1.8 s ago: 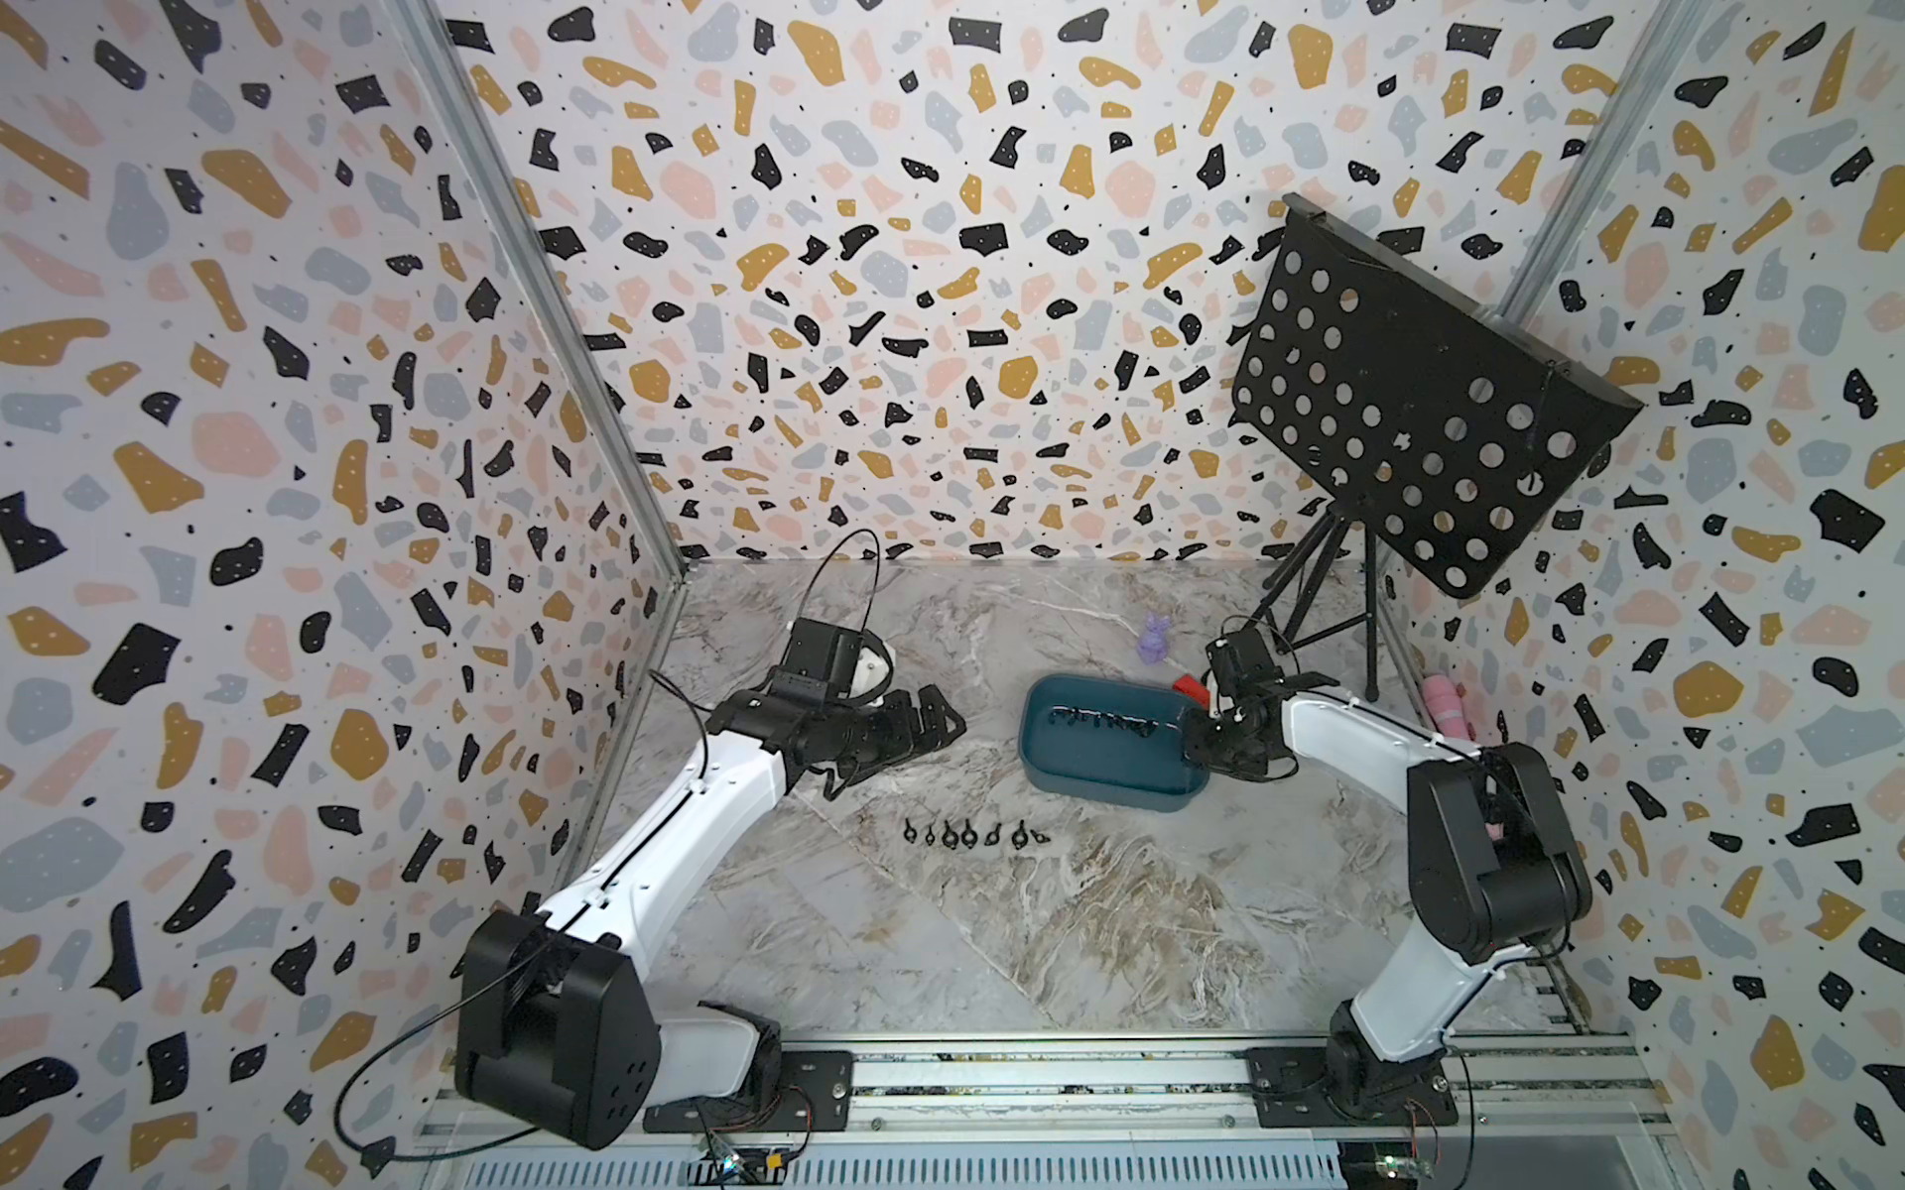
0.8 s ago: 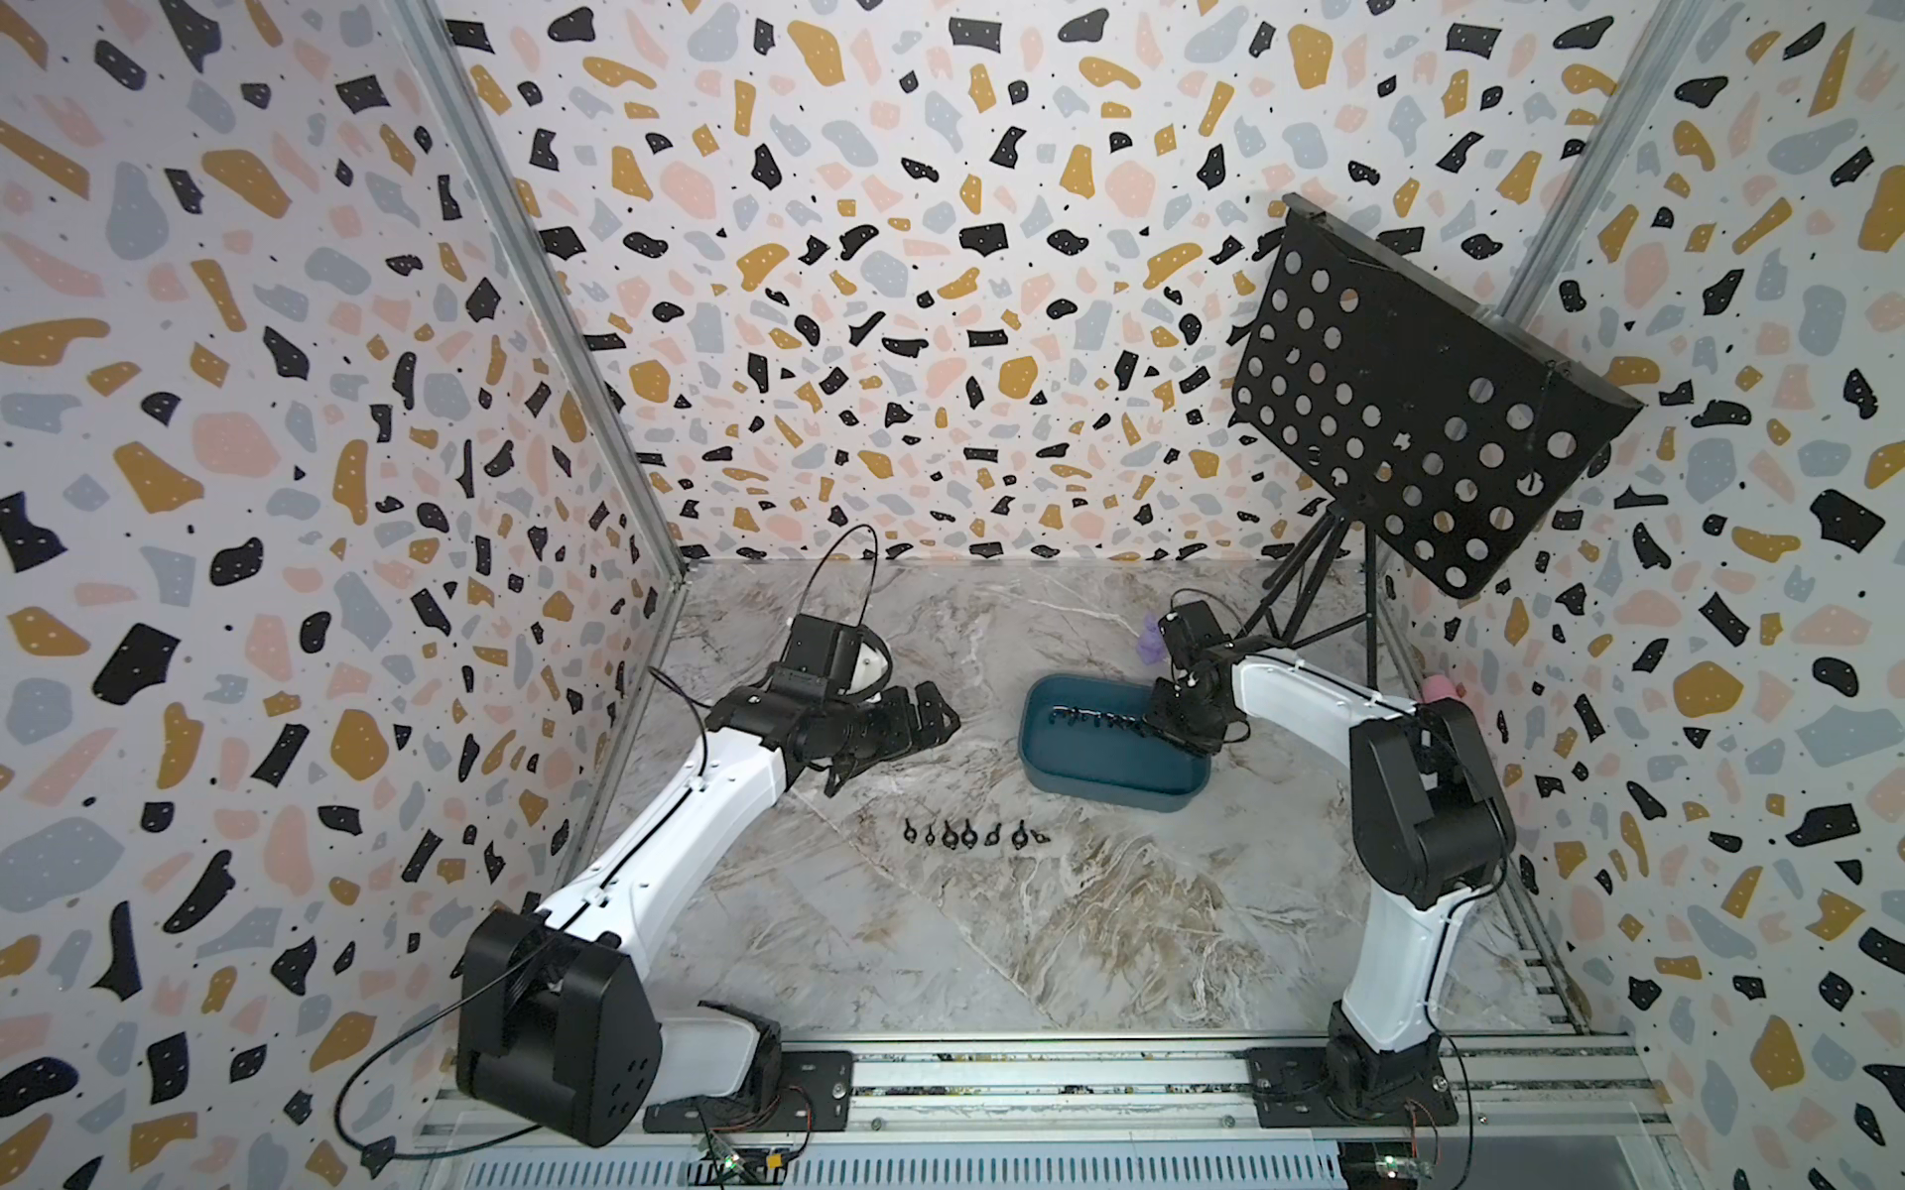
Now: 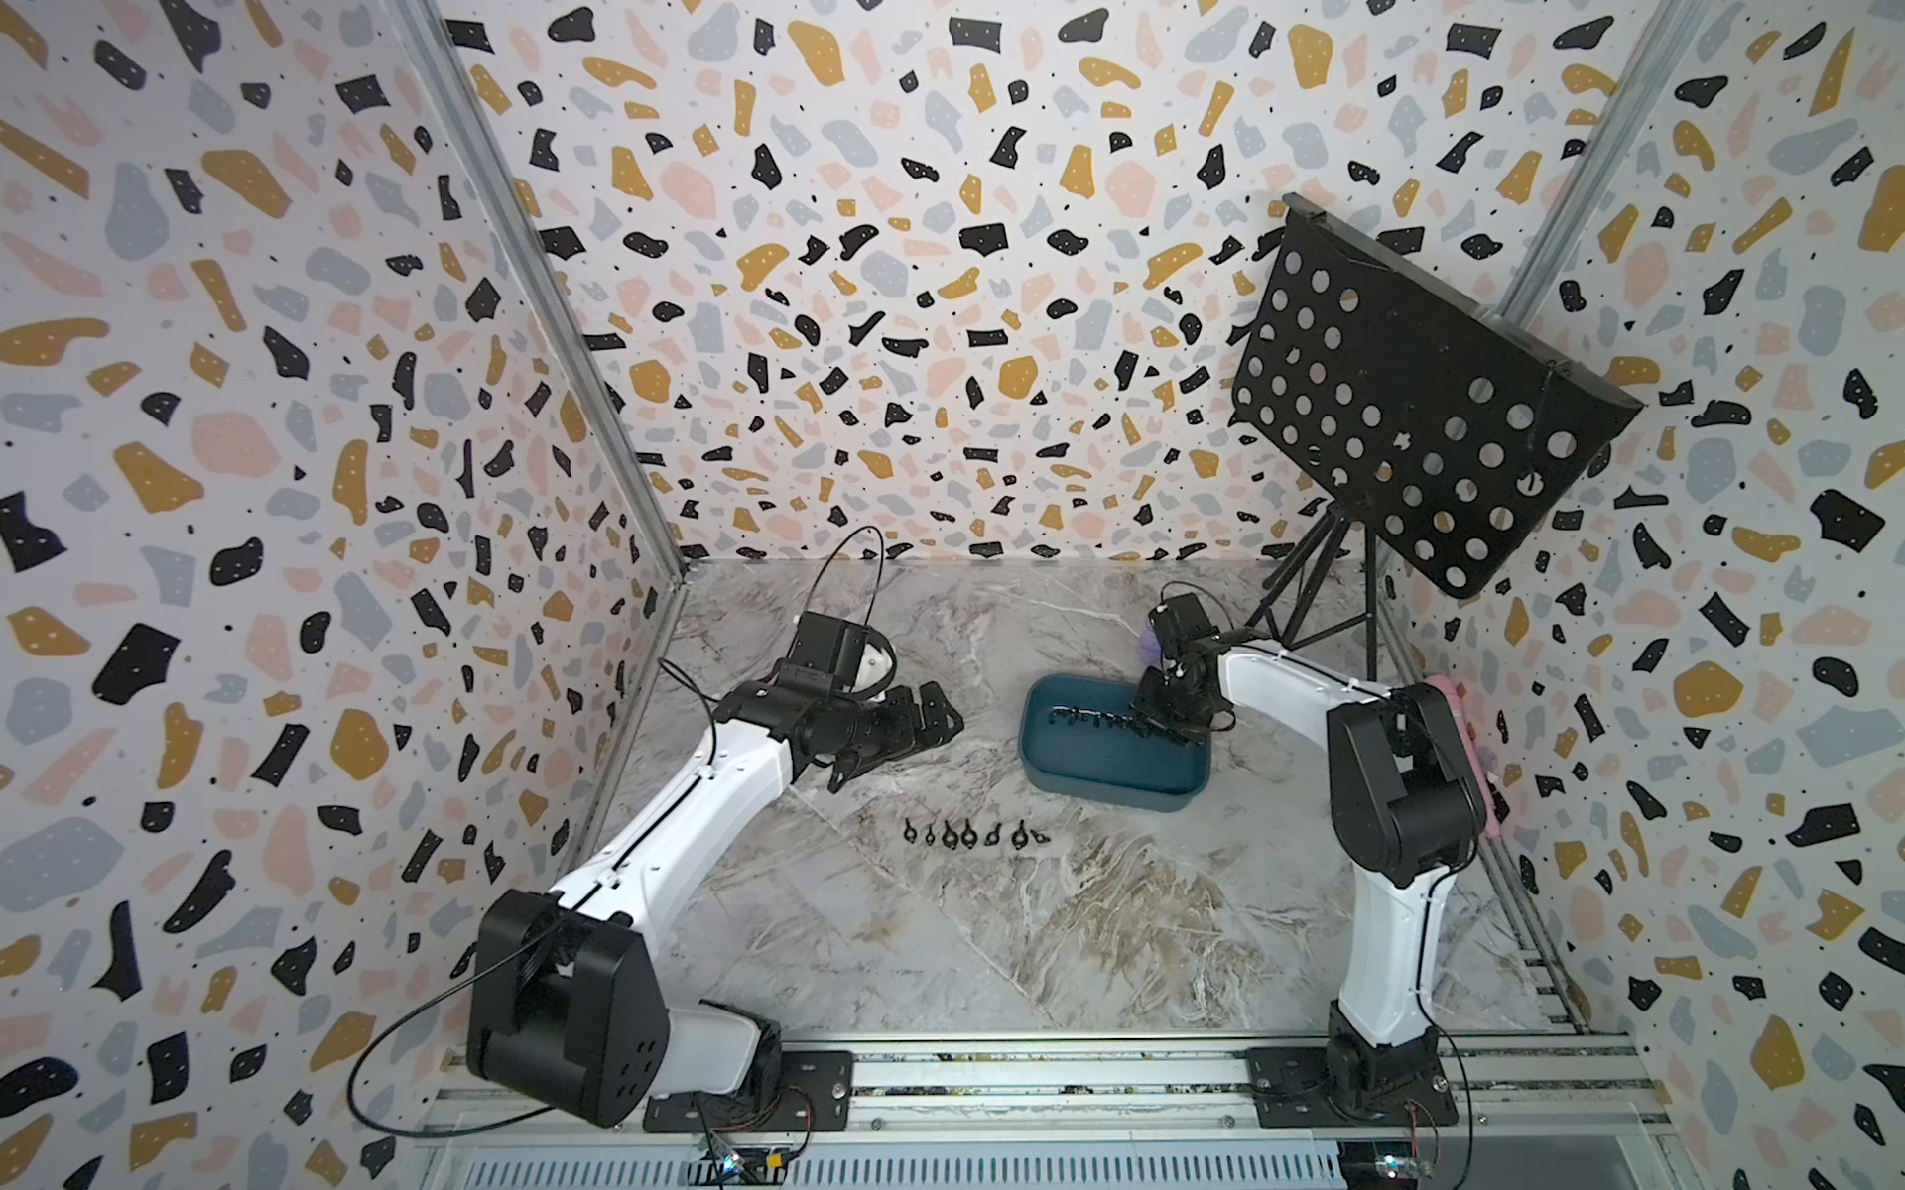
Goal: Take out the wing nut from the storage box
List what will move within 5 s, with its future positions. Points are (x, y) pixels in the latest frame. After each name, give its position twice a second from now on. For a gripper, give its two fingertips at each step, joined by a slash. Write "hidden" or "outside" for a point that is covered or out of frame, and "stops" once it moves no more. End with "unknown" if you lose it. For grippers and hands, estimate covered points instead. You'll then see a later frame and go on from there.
black wing nut: (1146, 723) (1146, 723) (1150, 719) (1140, 716) (1125, 719) (1114, 722) (1110, 723) (1110, 723) (1110, 723) (1099, 738) (1080, 763)
left gripper: (956, 708)/(961, 729) (956, 708)/(961, 729) (956, 708)/(963, 728) (1001, 711)/(1003, 731) (1058, 715)/(1052, 738) (1097, 717)/(1088, 739) (1111, 717)/(1104, 734) (1113, 718)/(1108, 730) (1113, 719)/(1110, 727) (1102, 734)/(1098, 742) (1083, 758)/(1078, 768)

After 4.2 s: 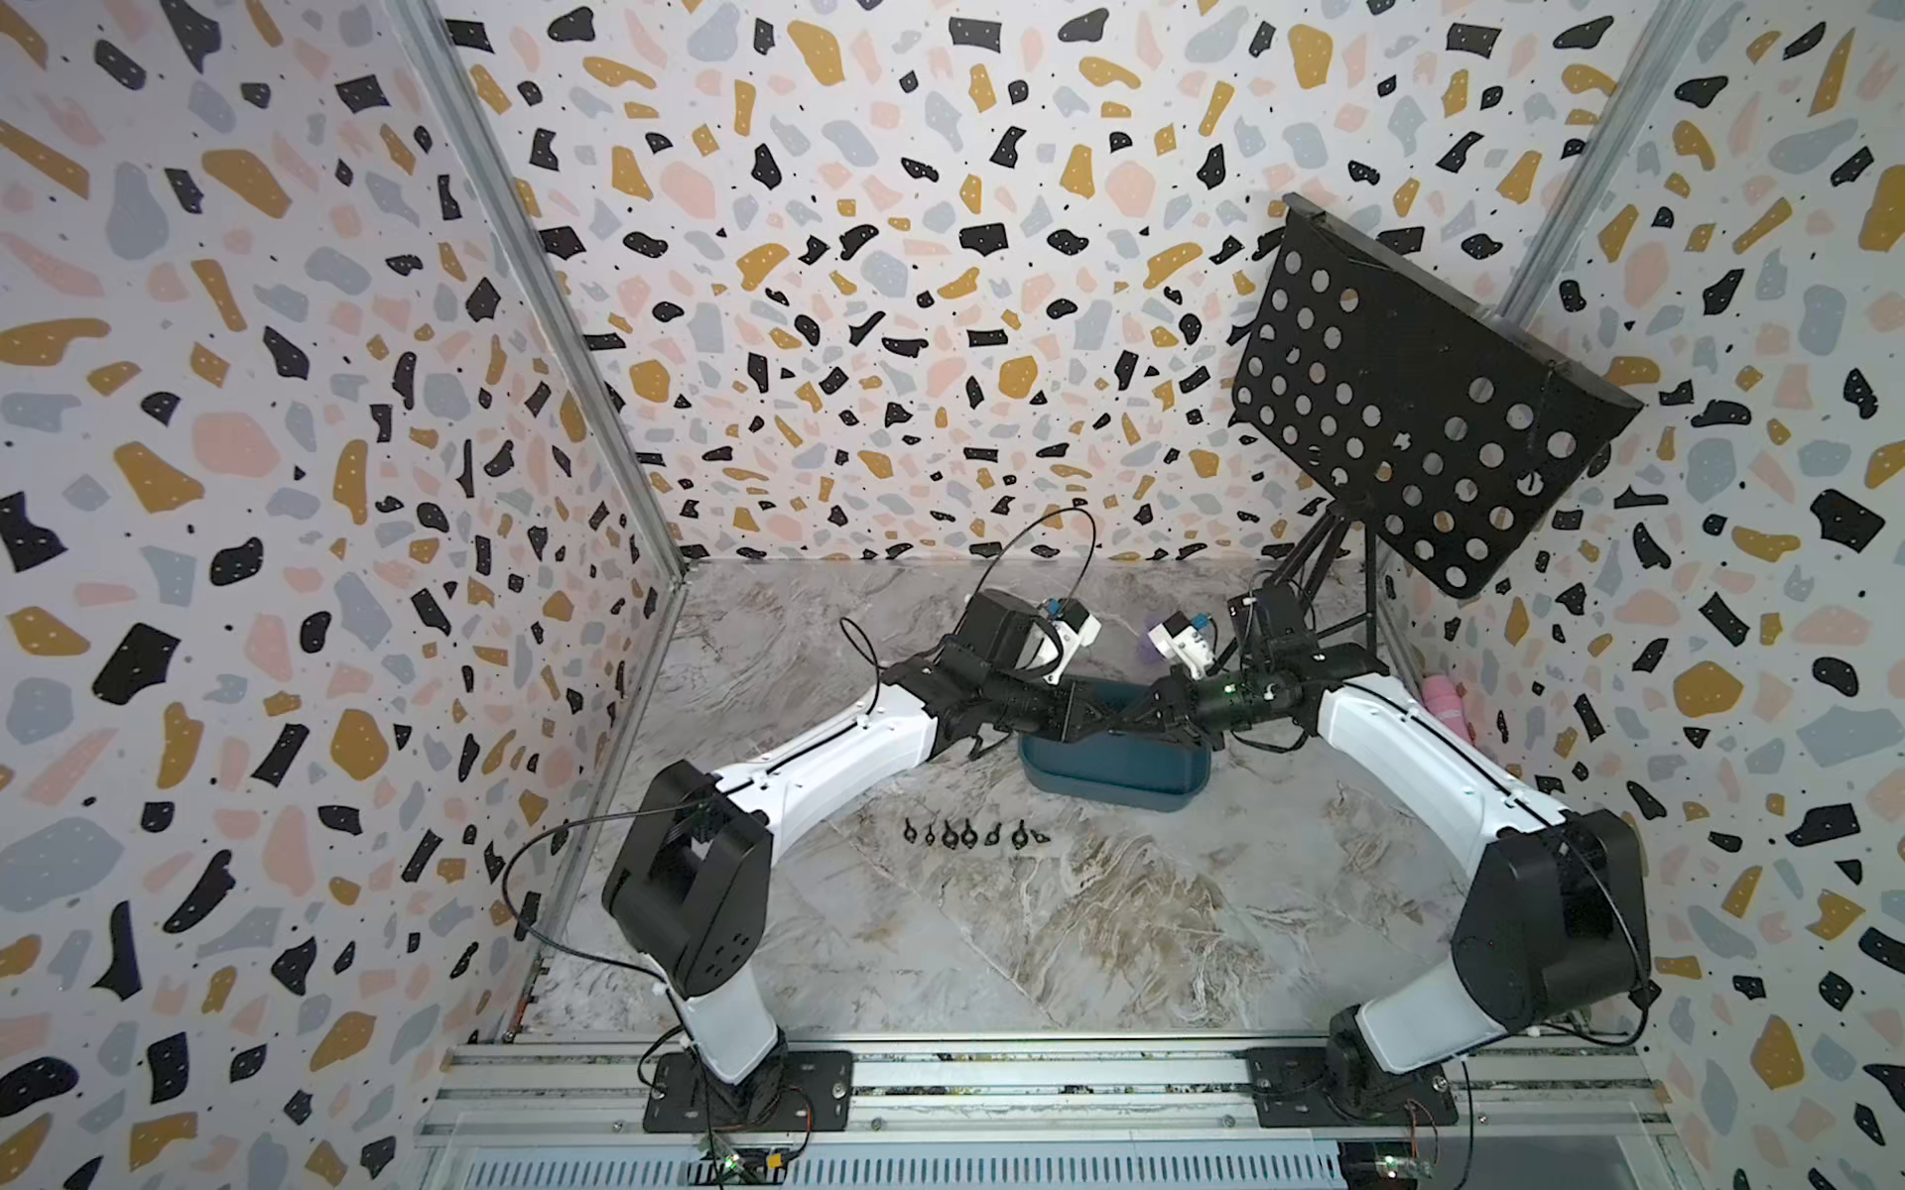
black wing nut: (1110, 723) (1092, 748) (1073, 773) hidden hidden hidden hidden (1063, 836) stops
left gripper: (1113, 720)/(1110, 726) (1095, 744)/(1090, 752) (1076, 767)/(1071, 778) (1069, 822)/(1063, 833) (1069, 831)/(1063, 841) (1072, 832)/(1063, 845) (1080, 826)/(1067, 847) (1105, 794)/(1091, 828) (1110, 717)/(1100, 768) (1068, 689)/(1062, 740) (1032, 671)/(1029, 724)
right gripper: (1113, 717)/(1116, 732) (1142, 717)/(1145, 741) (1170, 717)/(1173, 749) (1187, 724)/(1187, 760) (1185, 735)/(1185, 774) (1186, 741)/(1185, 778) (1188, 744)/(1185, 779) (1185, 742)/(1182, 778) (1175, 732)/(1172, 768) (1168, 717)/(1165, 753) (1142, 700)/(1142, 739)

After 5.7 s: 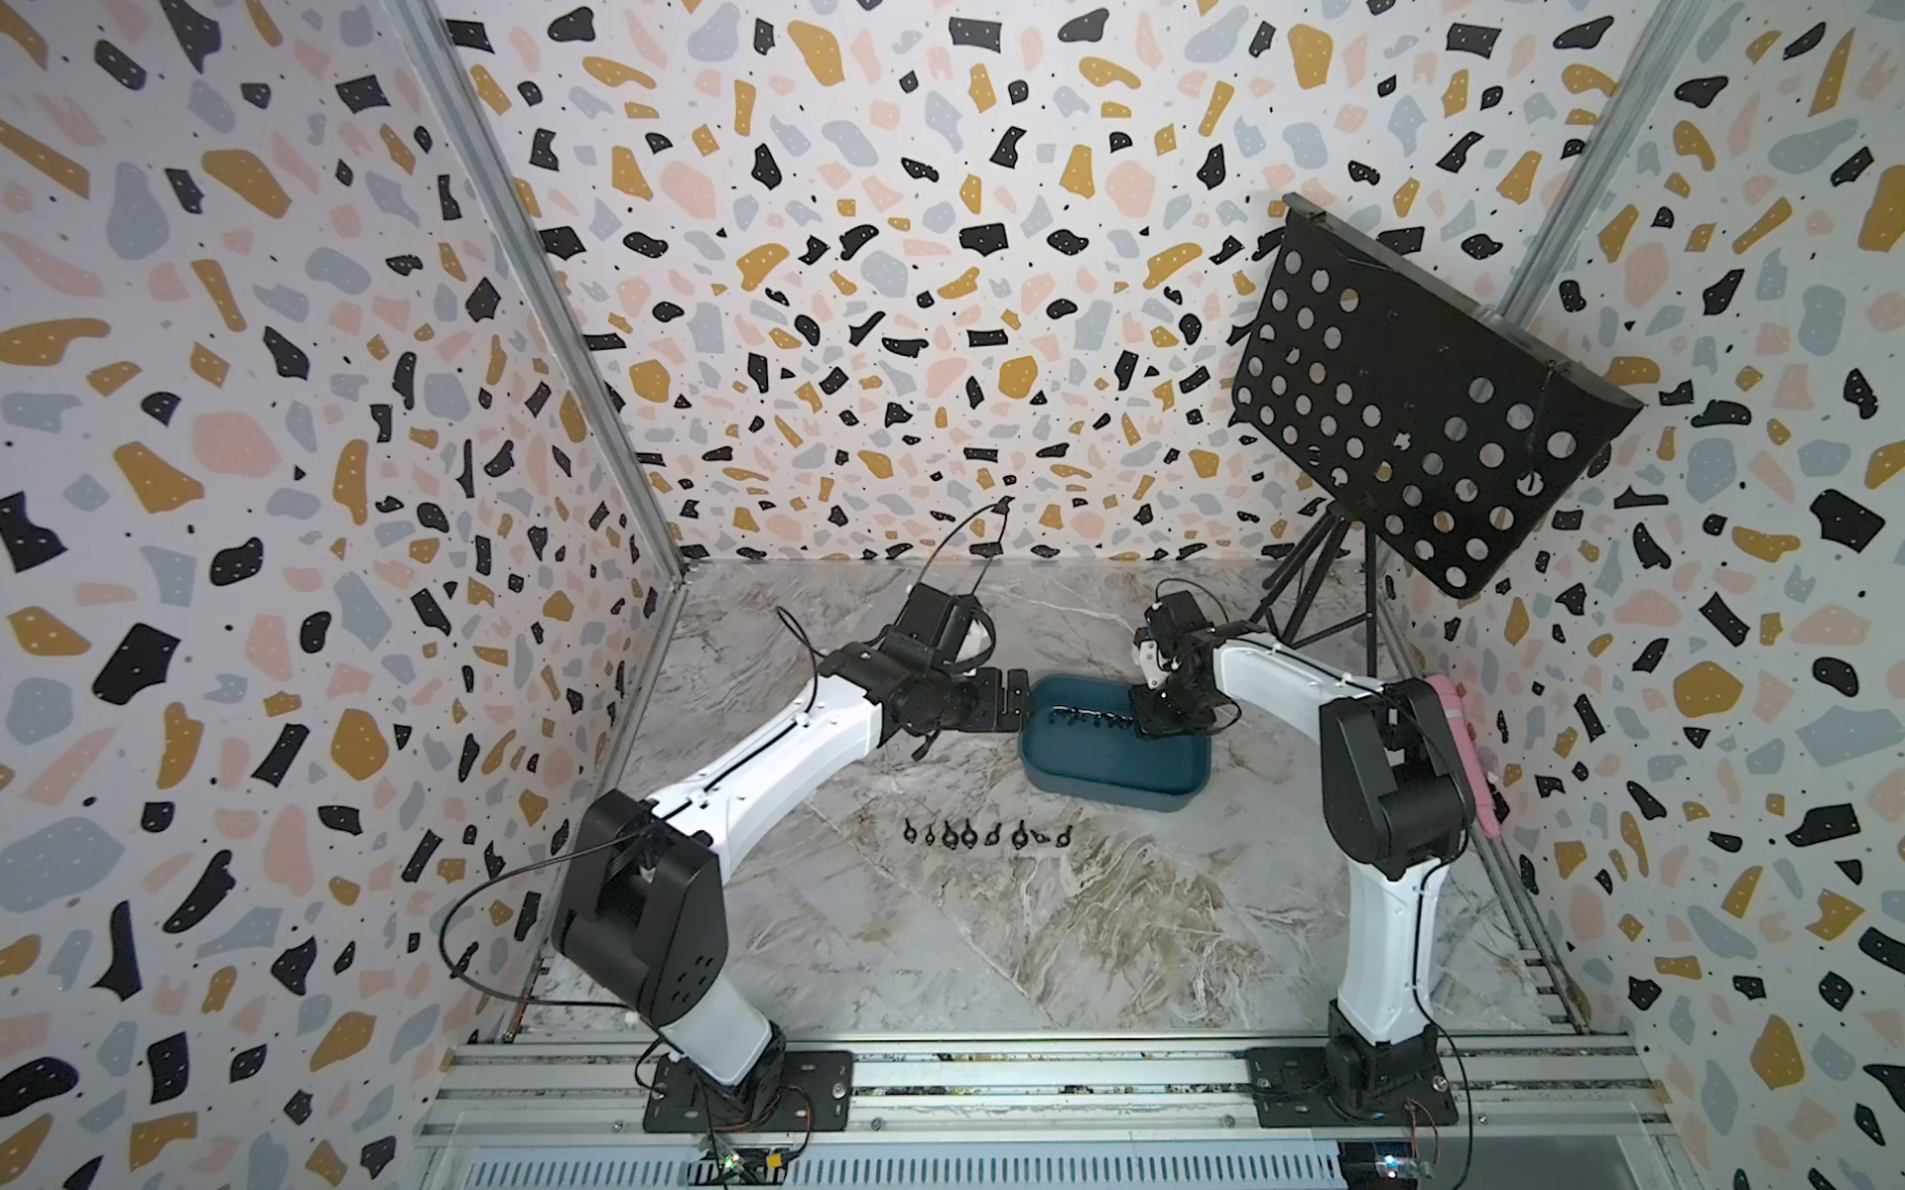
black wing nut: (1131, 720) (1134, 723) (1139, 731) (1124, 783) (1106, 839) (1086, 838) stops
left gripper: (1030, 672)/(1027, 729) (1027, 672)/(1024, 729) (1027, 672)/(1024, 729) (1003, 685)/(1002, 743) (976, 700)/(979, 759) (967, 711)/(973, 771) (970, 709)/(975, 769) (976, 706)/(979, 765) (1018, 707)/(1016, 755) (1066, 710)/(1058, 744) (1100, 712)/(1085, 733)
right gripper: (1131, 708)/(1134, 732) (1133, 717)/(1136, 729) (1137, 725)/(1139, 737) (1121, 778)/(1126, 789) (1103, 833)/(1109, 845) (1083, 832)/(1089, 845) (1079, 820)/(1090, 845) (1083, 803)/(1097, 837) (1125, 785)/(1135, 829) (1173, 767)/(1177, 820) (1204, 757)/(1204, 818)

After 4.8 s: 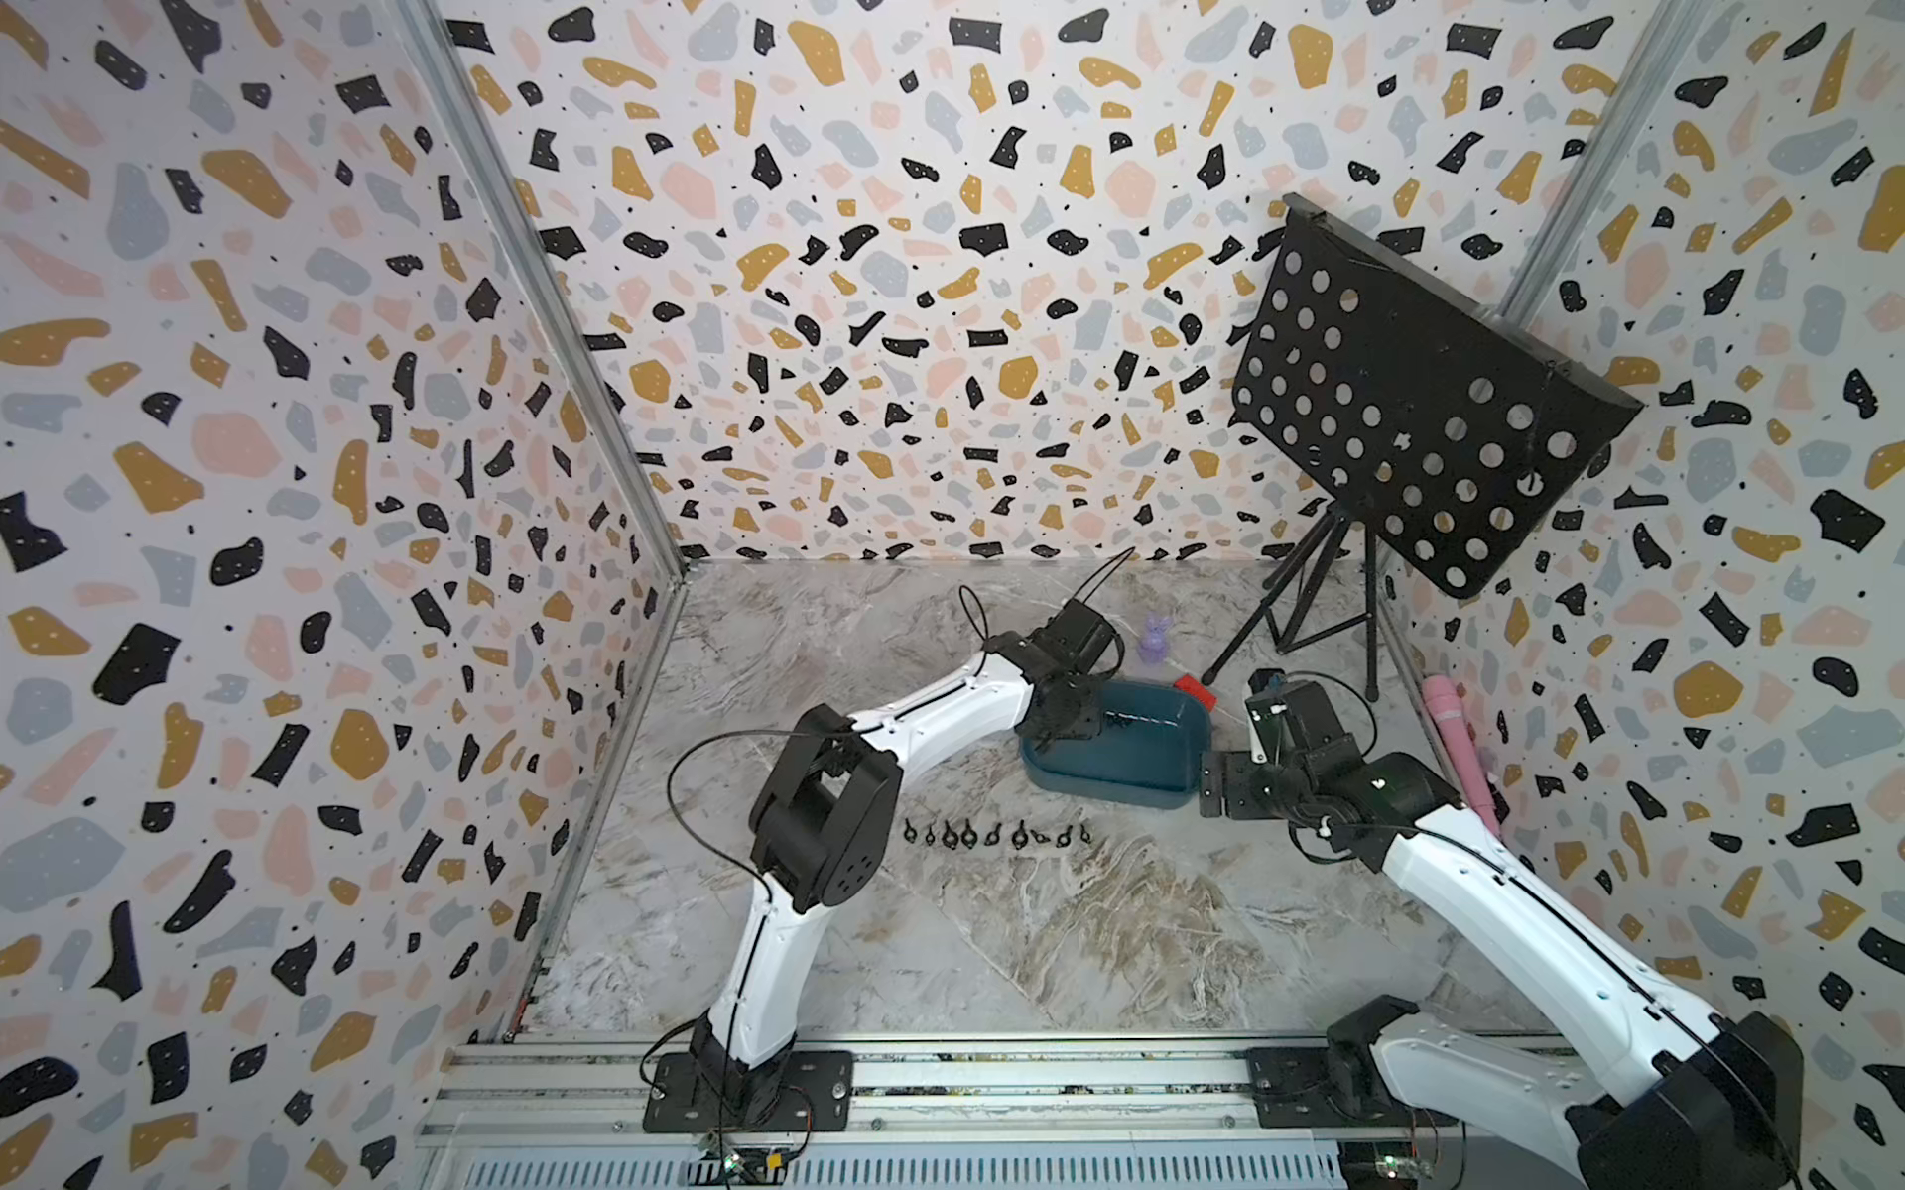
left gripper: (1095, 711)/(1083, 738) (1107, 714)/(1086, 726) (1104, 714)/(1092, 723) (1102, 714)/(1095, 721) (1103, 718)/(1095, 724) (1104, 726)/(1095, 734) (1108, 792)/(1099, 803) (1121, 841)/(1112, 850) stops
right gripper: (1202, 756)/(1202, 815) (1205, 759)/(1205, 821) (1205, 759)/(1205, 821) (1205, 759)/(1205, 821) (1205, 759)/(1205, 821) (1208, 759)/(1208, 821) (1216, 766)/(1214, 829) (1228, 784)/(1223, 846) stops

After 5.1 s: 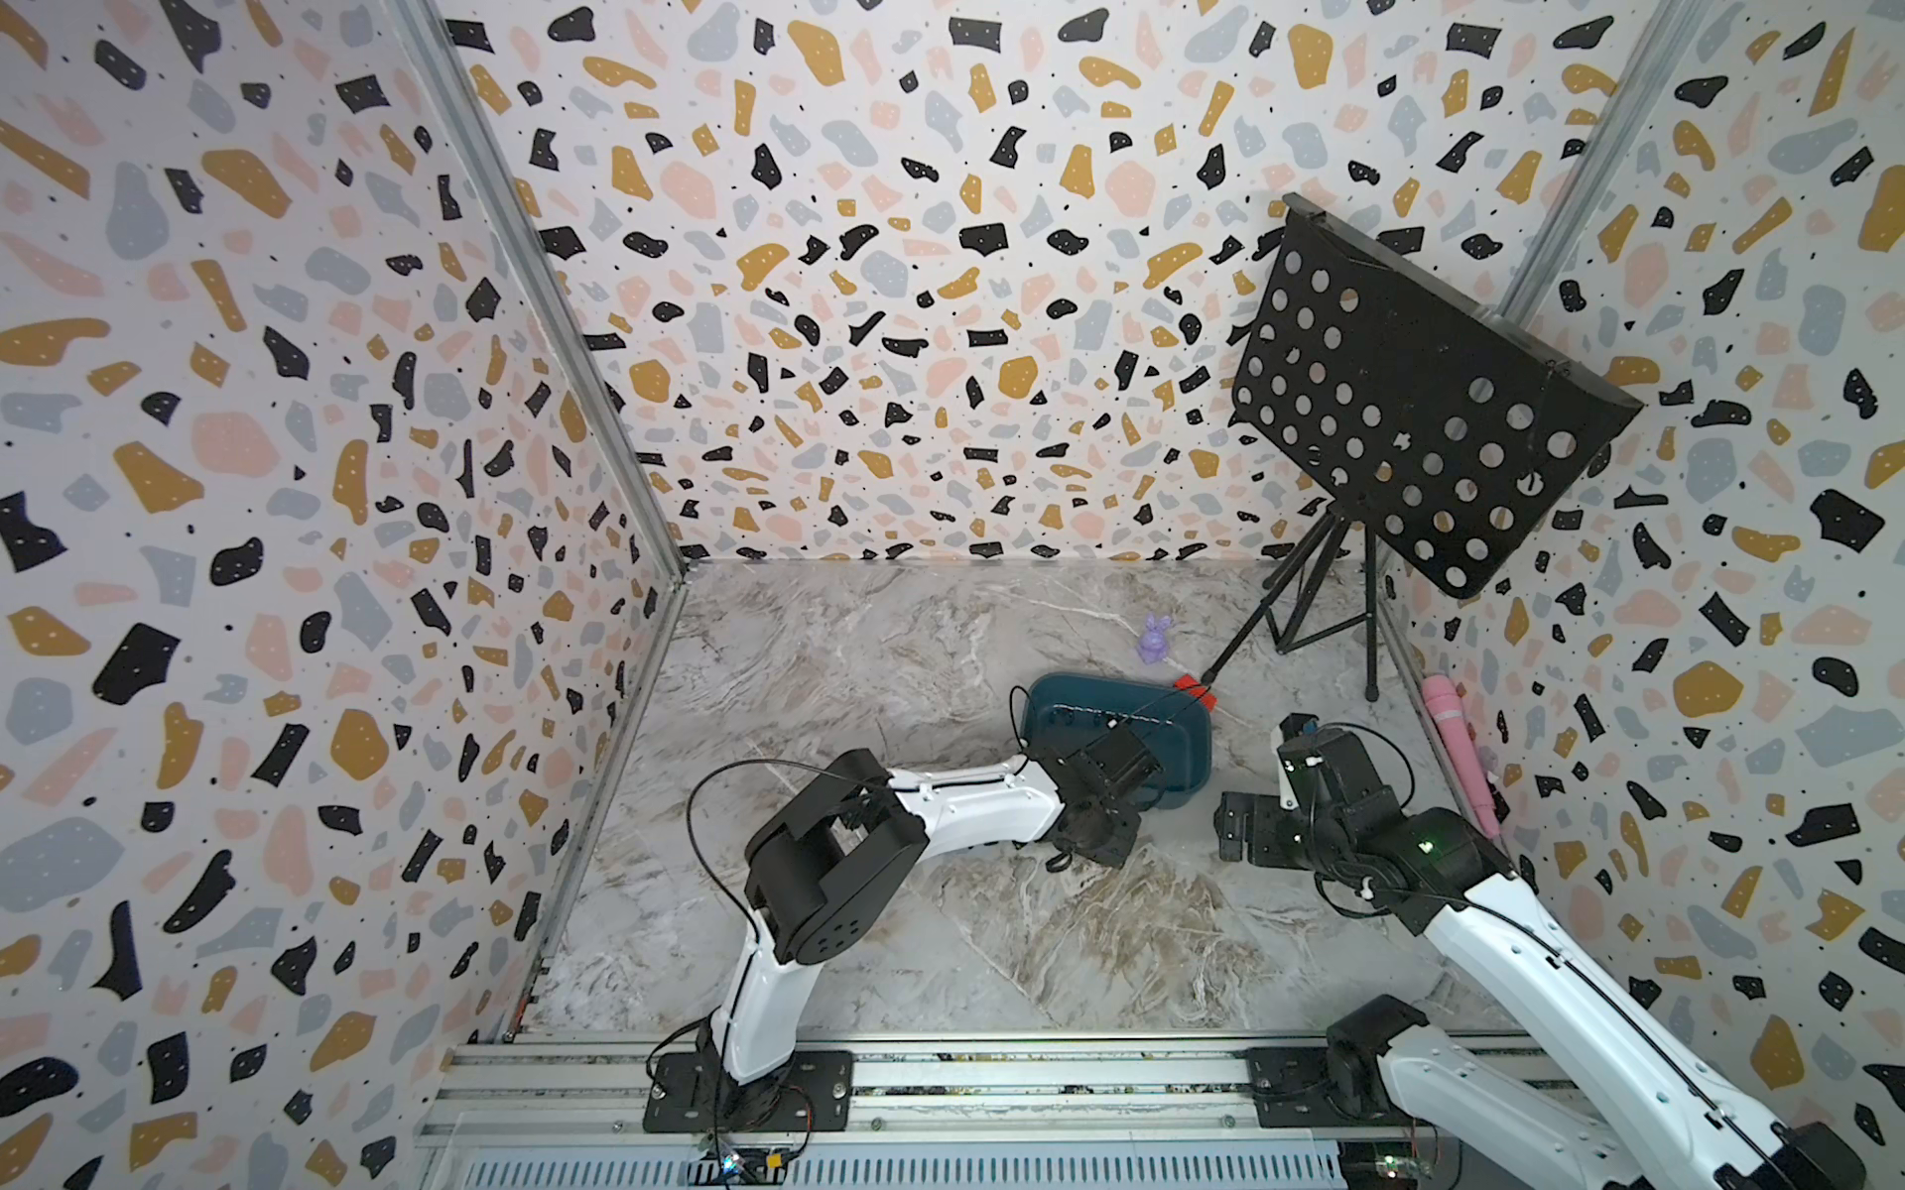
left gripper: (1119, 830)/(1101, 845) (1101, 725)/(1088, 771) (1042, 676)/(1041, 732) (985, 665)/(990, 724) (976, 668)/(980, 728) stops
right gripper: (1220, 794)/(1217, 860) (1205, 770)/(1204, 833) (1168, 737)/(1170, 792) (1118, 714)/(1127, 754) (1079, 705)/(1088, 735) stops

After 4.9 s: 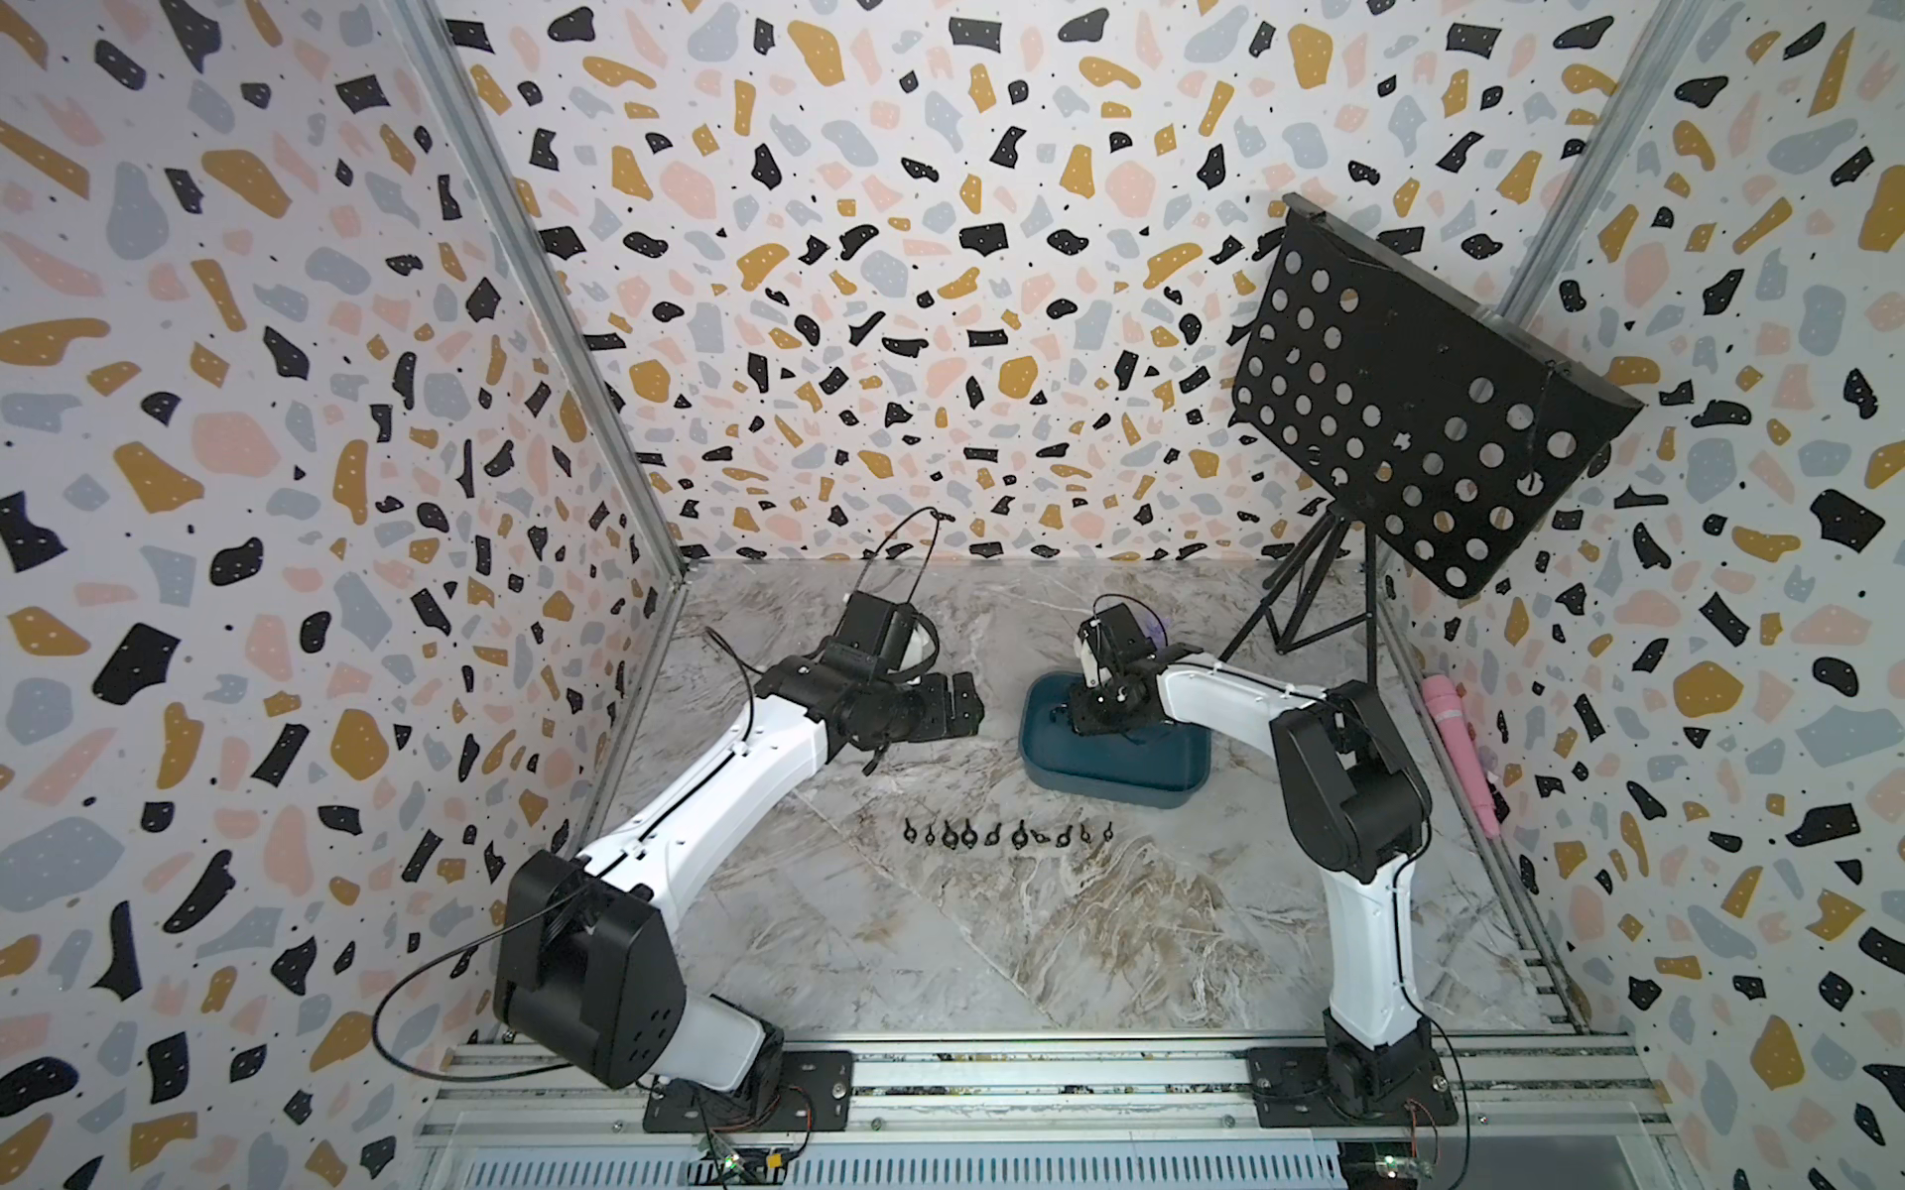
black wing nut: (1075, 717) (1075, 717) (1075, 717) (1077, 710) (1080, 694) stops
left gripper: (973, 675)/(979, 735) (973, 675)/(979, 735) (973, 675)/(979, 735) (973, 675)/(979, 735) (983, 675)/(987, 718) (1047, 682)/(1048, 719) (1082, 684)/(1079, 715) (1091, 687)/(1088, 709) stops
right gripper: (1069, 705)/(1077, 732) (1072, 711)/(1075, 726) (1072, 713)/(1075, 724) (1074, 705)/(1077, 716) (1079, 688)/(1080, 700) (1100, 682)/(1100, 694) stops

